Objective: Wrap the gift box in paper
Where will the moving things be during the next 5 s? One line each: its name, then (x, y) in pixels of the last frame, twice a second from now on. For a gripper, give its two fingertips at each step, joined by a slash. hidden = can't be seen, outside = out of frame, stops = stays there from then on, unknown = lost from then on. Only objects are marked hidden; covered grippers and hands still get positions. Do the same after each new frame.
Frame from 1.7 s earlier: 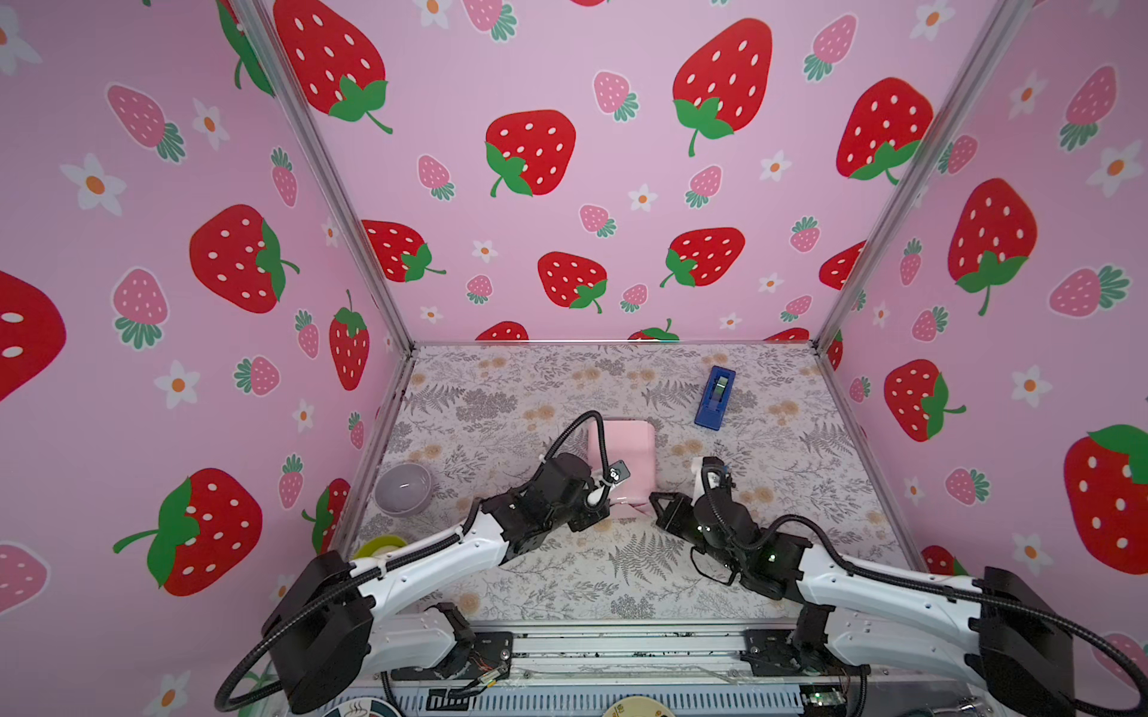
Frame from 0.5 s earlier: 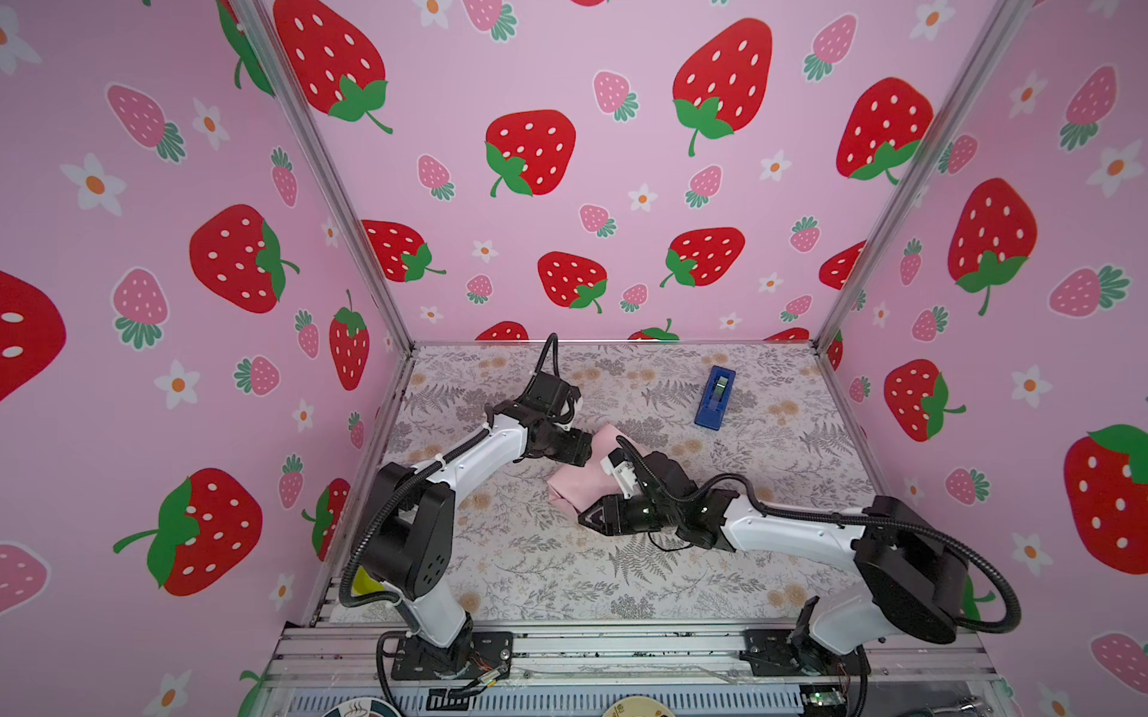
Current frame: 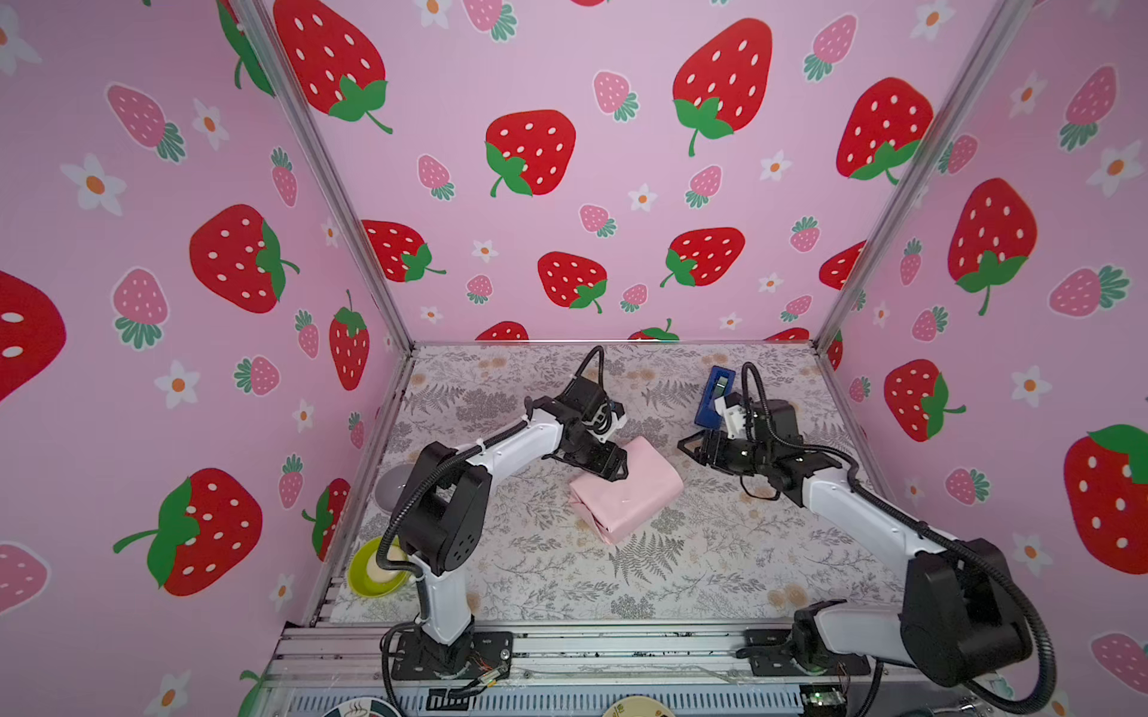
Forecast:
gift box in pink wrapping paper: (628, 489) (640, 498) (642, 500) (662, 469) (661, 473) stops
robot's left gripper: (601, 465)/(626, 475) (599, 443)/(625, 459) (574, 441)/(602, 459) (546, 428)/(579, 443) (524, 450)/(557, 464) (524, 449)/(557, 462) (524, 449)/(557, 462) (524, 449)/(557, 462) (527, 452)/(559, 464) (583, 433)/(597, 436) (619, 455)/(627, 455)
robot's right gripper: (678, 444)/(692, 452) (674, 474)/(682, 483) (672, 473)/(672, 473) (659, 443)/(659, 443) (641, 467)/(649, 468) (644, 438)/(650, 439) (648, 457)/(648, 457) (650, 439)/(650, 439) (661, 463)/(661, 463) (724, 446)/(727, 447) (683, 513)/(685, 514)

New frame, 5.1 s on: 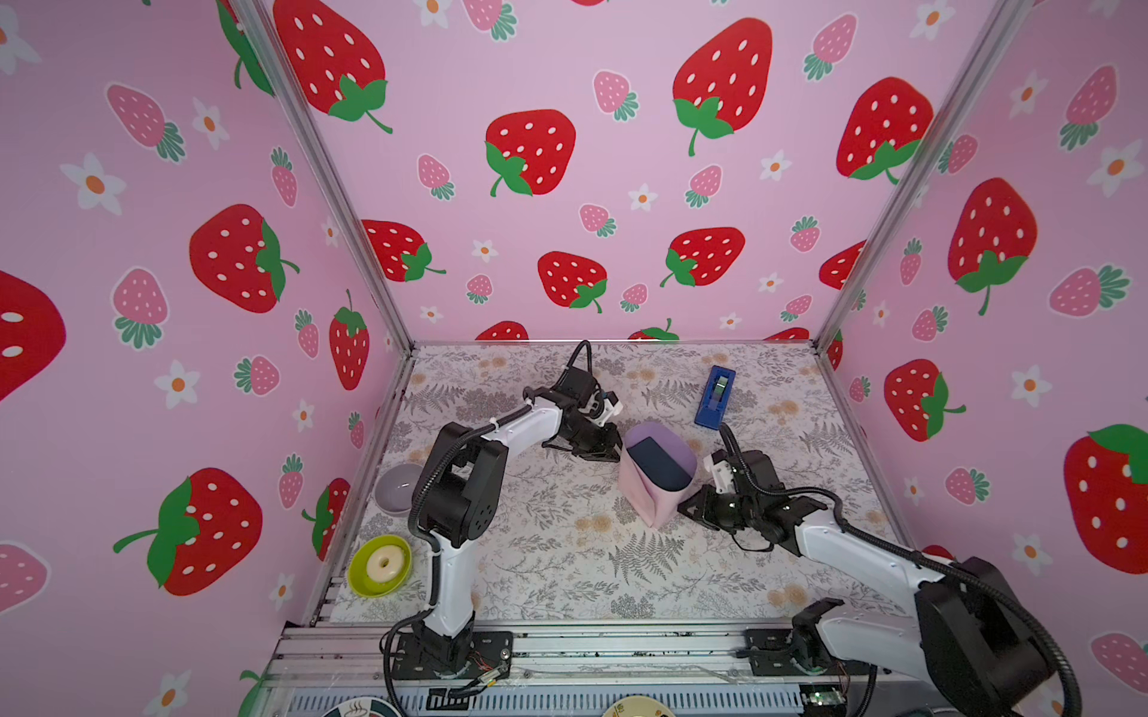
gift box in pink wrapping paper: (657, 477) (635, 484) (630, 488) (624, 491) stops
robot's left gripper: (620, 458)/(628, 458) (592, 485)/(601, 485) (566, 508)/(577, 507) (554, 475)/(572, 475) (500, 453)/(542, 456) (539, 491)/(572, 507) (556, 499)/(589, 519) (561, 496)/(594, 518) (568, 491)/(601, 512) (571, 480)/(605, 499) (570, 479)/(603, 495)
robot's right gripper: (678, 508)/(680, 510) (660, 499)/(662, 500) (646, 501)/(648, 502) (661, 474)/(676, 477) (668, 457)/(695, 453) (651, 510)/(674, 489) (647, 519)/(669, 491) (641, 532)/(664, 500) (630, 510)/(656, 485) (630, 493)/(659, 477) (629, 493)/(658, 481)

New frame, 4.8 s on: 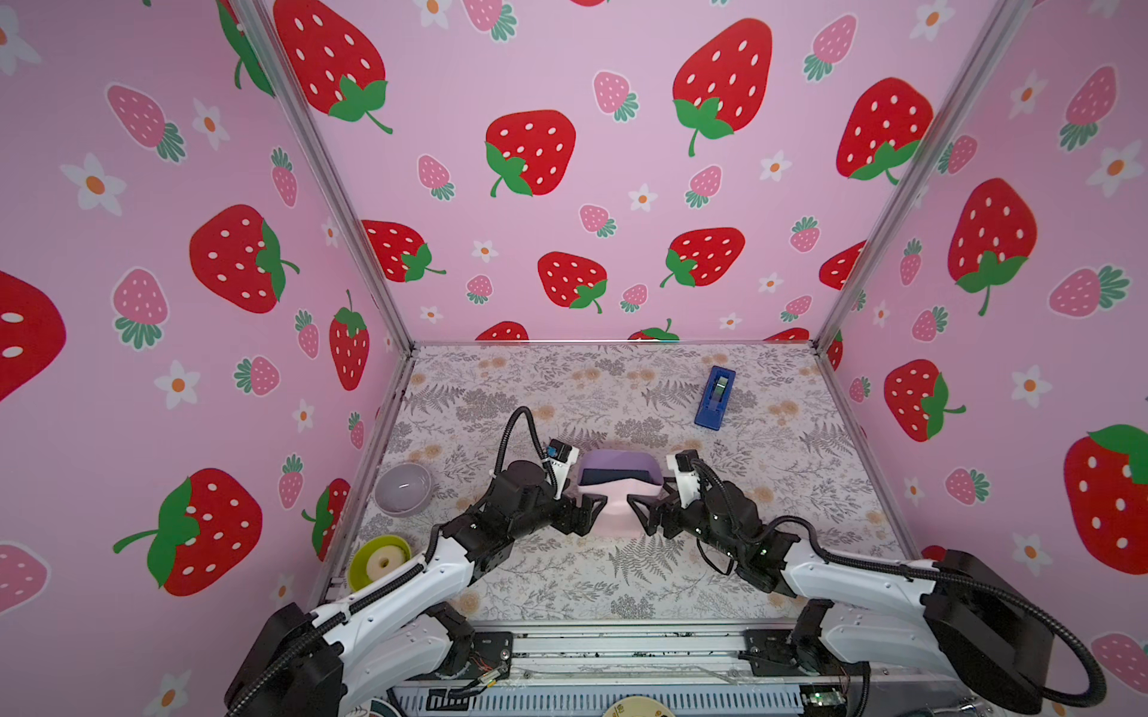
robot's left gripper: (571, 481)/(604, 499) (572, 480)/(601, 492) (579, 476)/(605, 484) (578, 471)/(606, 480) (583, 456)/(605, 463) (594, 457)/(601, 459) (586, 459)/(586, 459) (584, 458)/(590, 460) (569, 465)/(595, 467) (579, 462)/(581, 462) (586, 457)/(587, 457)
robot's right gripper: (629, 495)/(658, 482) (631, 492)/(658, 483) (631, 485)/(658, 478) (635, 474)/(660, 474) (636, 473)/(659, 474) (643, 466)/(654, 466) (643, 456)/(643, 456) (641, 455)/(641, 455) (637, 457)/(638, 457) (638, 456)/(638, 456) (647, 456)/(647, 456)

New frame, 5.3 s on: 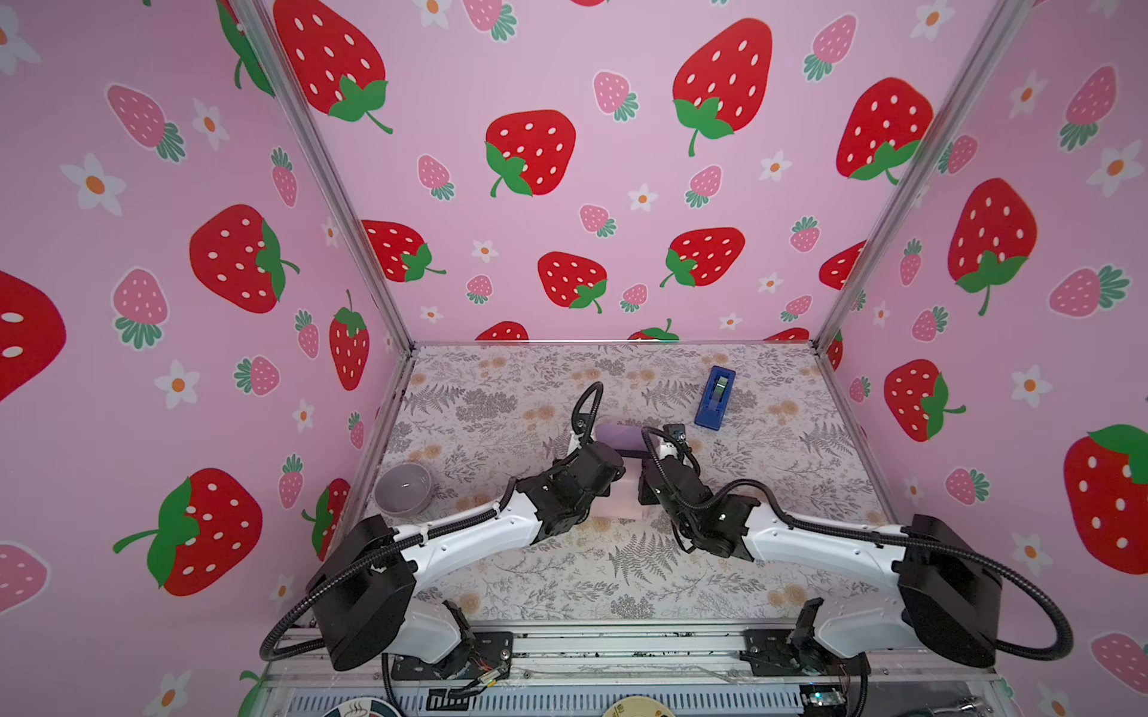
robot's left gripper: (589, 456)/(589, 456) (589, 456)/(590, 456) (589, 456)/(590, 456) (571, 440)/(584, 441) (558, 463)/(572, 461) (575, 459)/(587, 456) (576, 457)/(587, 454) (578, 456)/(590, 453) (580, 457)/(597, 454) stops
robot's right gripper: (643, 461)/(654, 461) (627, 445)/(631, 445) (622, 464)/(623, 464) (623, 464)/(623, 464) (623, 464)/(623, 464) (622, 463)/(623, 463) (622, 463)/(622, 463) (622, 463)/(622, 463) (622, 464)/(622, 464) (622, 464)/(622, 464) (610, 456)/(610, 456)

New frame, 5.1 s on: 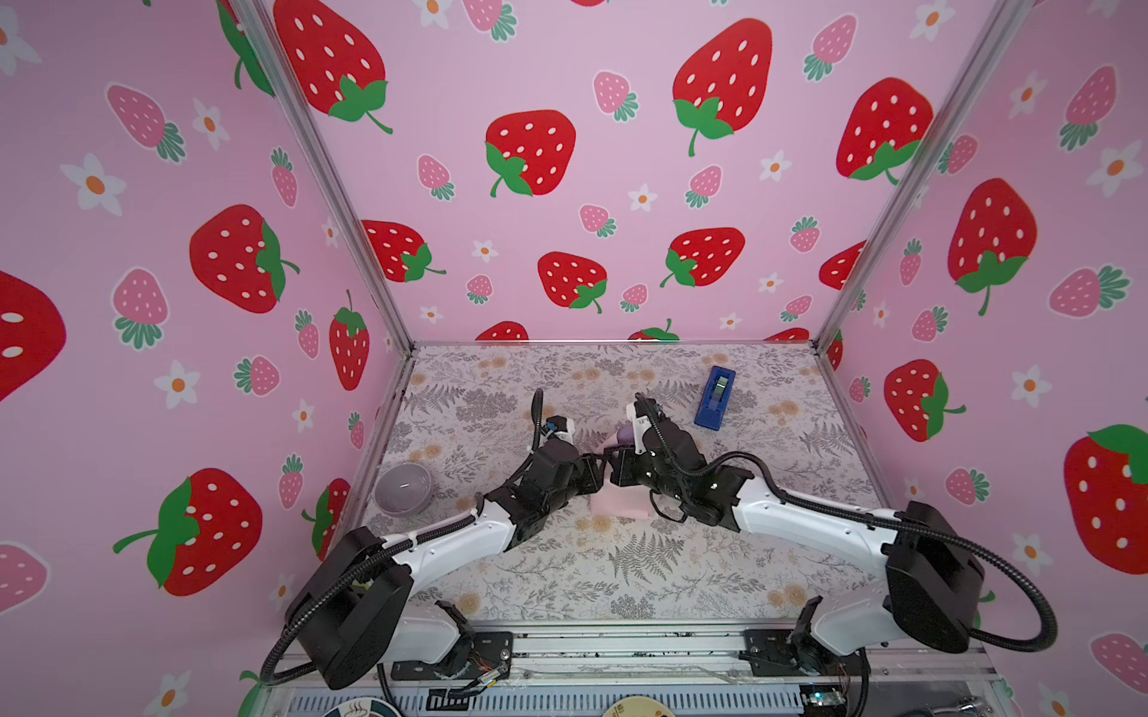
robot's right gripper: (606, 451)/(606, 451) (605, 454)/(605, 454) (617, 453)/(617, 453) (620, 456)/(620, 456) (619, 456)/(619, 457) (648, 436)/(649, 436) (675, 453)/(689, 457) (660, 457)/(672, 461) (656, 457)/(667, 461) (647, 453)/(659, 457) (639, 454)/(654, 458)

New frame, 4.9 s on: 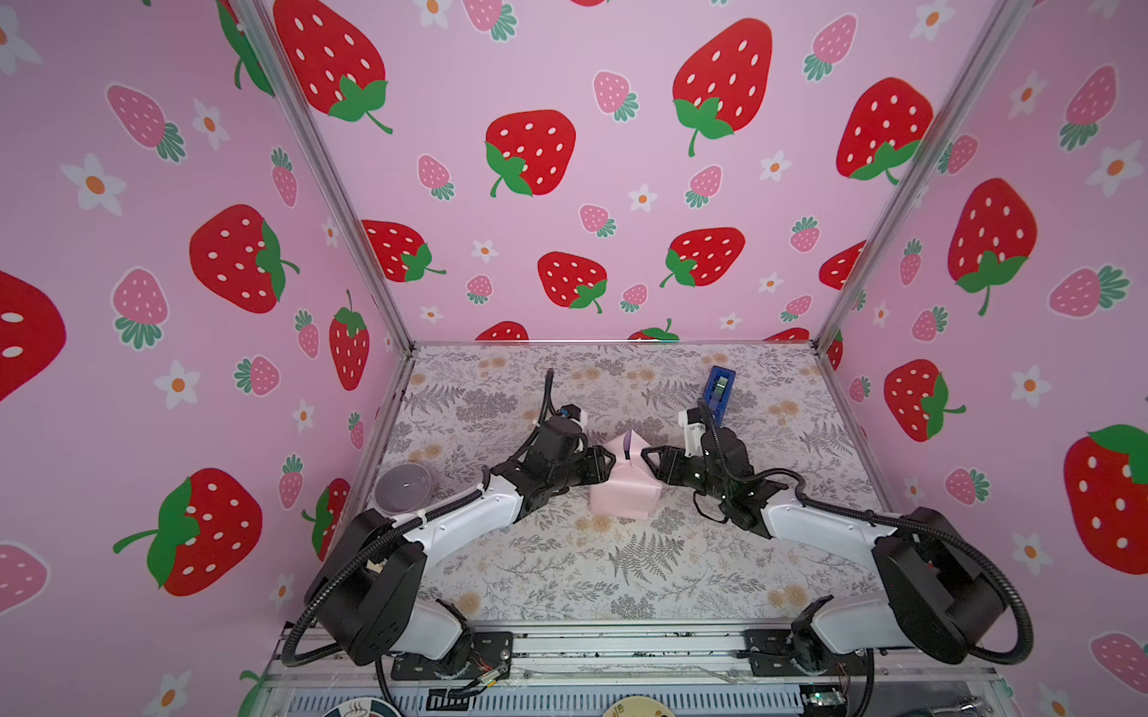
robot's right gripper: (641, 454)/(655, 457) (638, 455)/(654, 458) (637, 455)/(654, 458) (637, 455)/(654, 458) (637, 455)/(653, 458) (637, 455)/(653, 458) (635, 459)/(648, 453) (632, 461)/(638, 453) (623, 458)/(627, 453) (619, 453)/(622, 450) (629, 455)/(629, 455)

